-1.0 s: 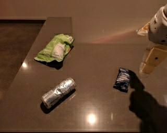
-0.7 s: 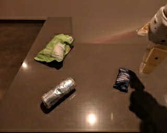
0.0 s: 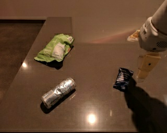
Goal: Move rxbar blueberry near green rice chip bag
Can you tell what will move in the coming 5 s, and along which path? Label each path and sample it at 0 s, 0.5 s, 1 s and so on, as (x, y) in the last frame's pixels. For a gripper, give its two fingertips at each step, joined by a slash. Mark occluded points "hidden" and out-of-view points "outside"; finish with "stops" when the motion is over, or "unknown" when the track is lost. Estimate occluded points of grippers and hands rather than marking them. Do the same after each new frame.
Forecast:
dark blue snack bar: (123, 79) (123, 79) (123, 79) (123, 79) (123, 79) (120, 76) (115, 70) (110, 65) (103, 57) (94, 52) (84, 48)
robot gripper: (128, 40)/(139, 81) (120, 50)/(136, 88) (116, 57)/(135, 93) (114, 64)/(133, 96) (114, 70)/(127, 91) (114, 71)/(122, 83) (110, 64)/(116, 73) (107, 58)/(110, 62) (100, 50)/(102, 53) (91, 46)/(93, 49) (82, 42)/(84, 44)

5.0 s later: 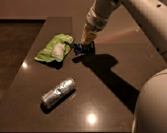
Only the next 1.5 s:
dark blue snack bar: (84, 48) (81, 51) (78, 54) (76, 56)
robot gripper: (82, 42)/(84, 44) (77, 41)/(80, 47) (73, 41)/(77, 50) (70, 41)/(74, 51)

